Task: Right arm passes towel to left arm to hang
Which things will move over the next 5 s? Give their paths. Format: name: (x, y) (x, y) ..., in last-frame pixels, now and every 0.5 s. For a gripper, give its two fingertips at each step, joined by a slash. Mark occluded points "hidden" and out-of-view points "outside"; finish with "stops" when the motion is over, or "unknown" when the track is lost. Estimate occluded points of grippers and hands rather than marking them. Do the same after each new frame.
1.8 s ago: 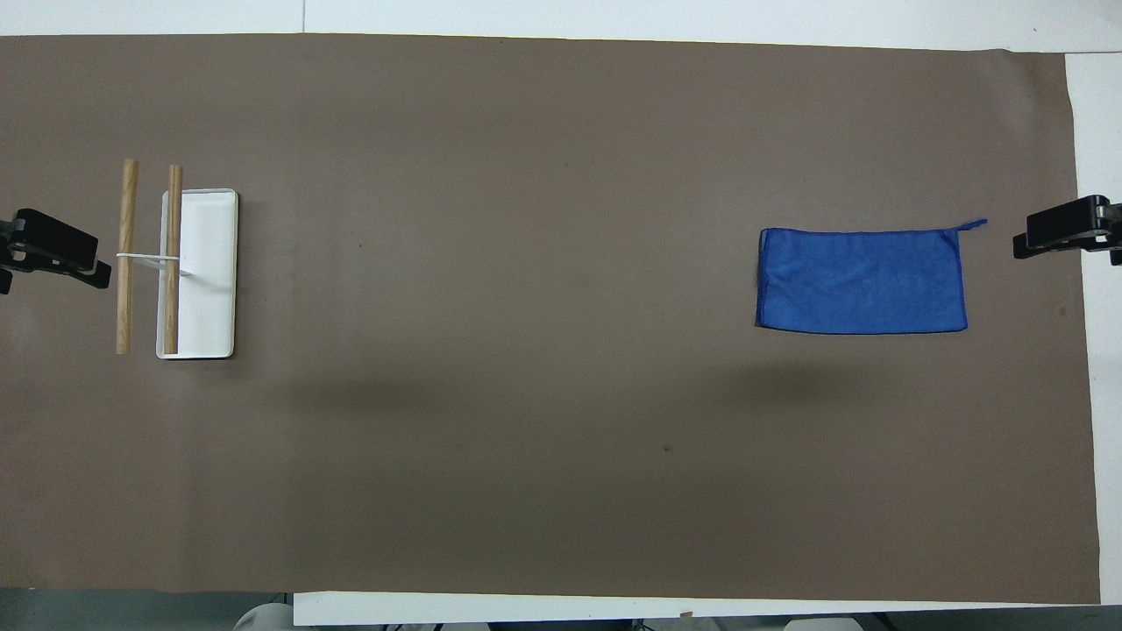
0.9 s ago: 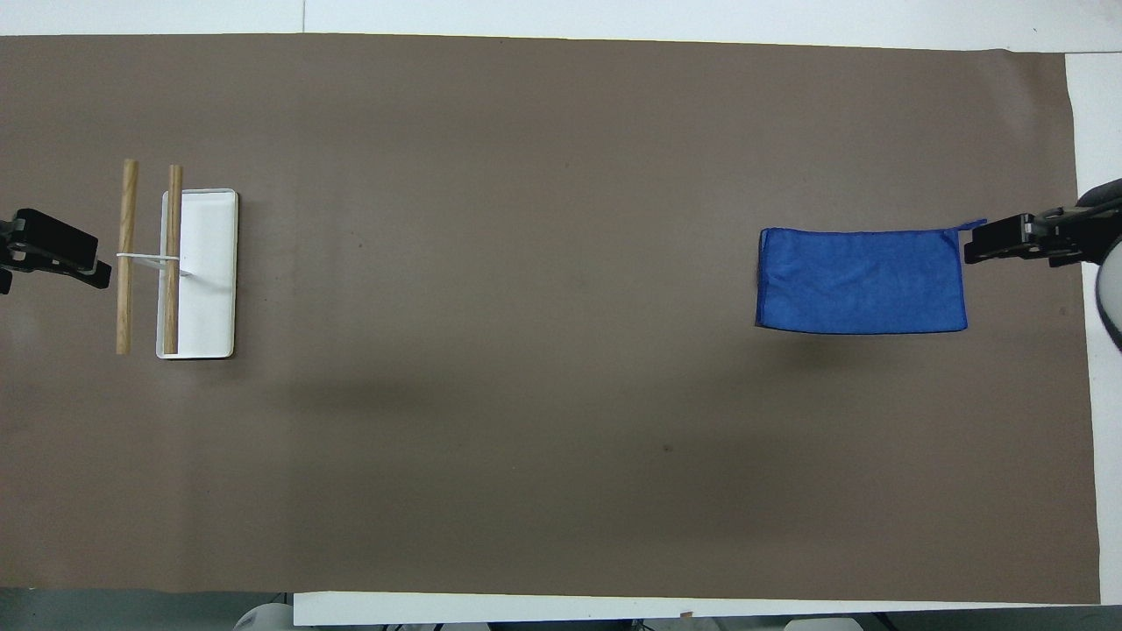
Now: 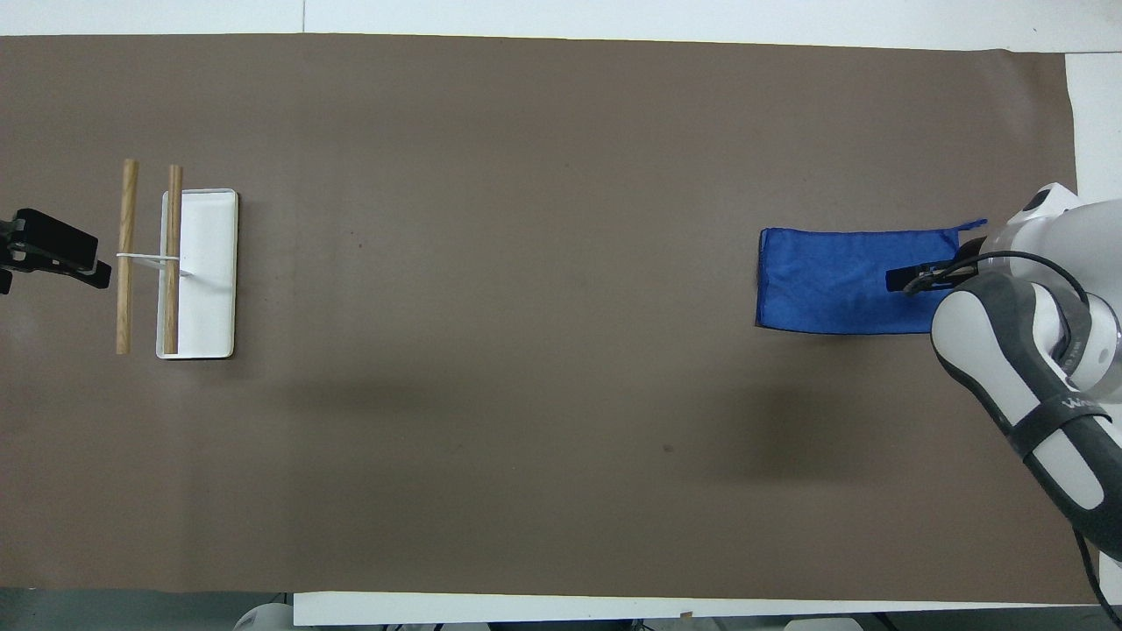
blue towel: (861, 280) (861, 280) (865, 280) (866, 285) (801, 296) (682, 302) (468, 293) (331, 288) (272, 274) (266, 275) (258, 272)
robot's left gripper: (96, 279)/(3, 285) (96, 279)/(3, 285) (96, 279)/(3, 285) (96, 279)/(3, 285) (96, 279)/(3, 285) (96, 279)/(3, 285) (111, 265)/(28, 307) (162, 241)/(132, 322) (173, 253)/(165, 339) (206, 258)/(197, 344) (242, 267)/(233, 350)
robot's right gripper: (950, 277)/(887, 283) (932, 280)/(875, 288) (916, 280)/(886, 285) (903, 284)/(899, 285) (859, 279)/(855, 278) (691, 280)/(687, 277) (493, 264)/(491, 260) (353, 262)/(351, 256) (302, 248)/(301, 242) (294, 242)/(293, 236) (285, 234)/(285, 227)

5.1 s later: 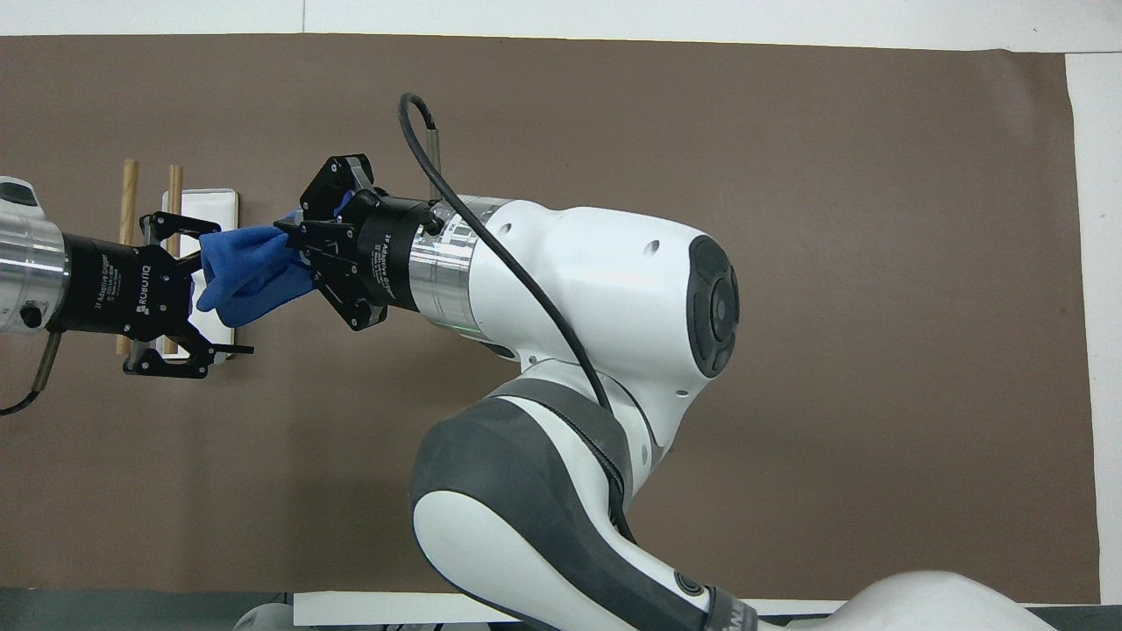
blue towel: (256, 272) (256, 268) (256, 265) (286, 283) (279, 300) (263, 269) (217, 252) (208, 245) (193, 225) (196, 216) (187, 214)
robot's left gripper: (248, 267)/(240, 347) (254, 287)/(252, 319) (250, 294)/(250, 296) (248, 291)/(248, 293) (237, 272)/(237, 274) (199, 237)/(198, 239) (152, 202)/(151, 203) (141, 189)/(139, 190) (130, 176)/(128, 176) (146, 173)/(145, 172) (142, 171)/(140, 170)
robot's right gripper: (285, 234)/(284, 228) (285, 234)/(284, 227) (285, 234)/(284, 227) (288, 245)/(283, 217) (315, 286)/(286, 185) (457, 282)/(400, 229) (711, 261)/(644, 247) (922, 241)/(843, 229) (1016, 246)/(929, 235) (1040, 254)/(953, 240) (1047, 260)/(960, 249)

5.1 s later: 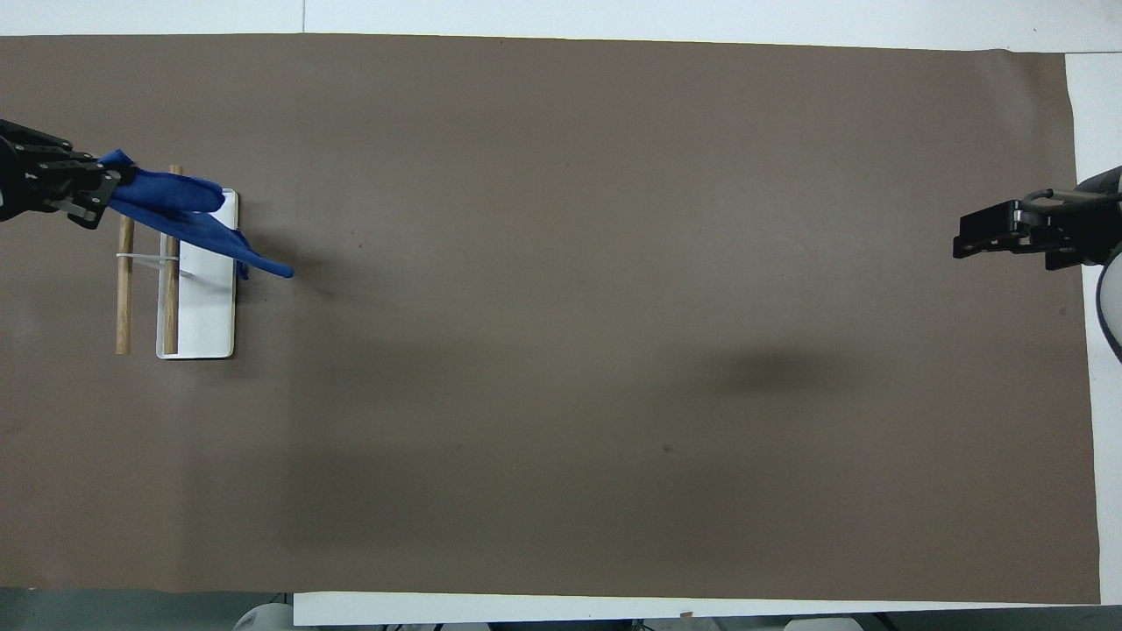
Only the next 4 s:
blue towel: (186, 214) (150, 238) (134, 244) (128, 248) (128, 250) (159, 251) stops
robot's left gripper: (132, 172)/(131, 171) (64, 184)/(63, 183) (10, 195)/(9, 194) (14, 222)/(13, 221) (0, 226)/outside (21, 236)/outside (43, 252)/outside (59, 282)/outside (72, 288)/outside

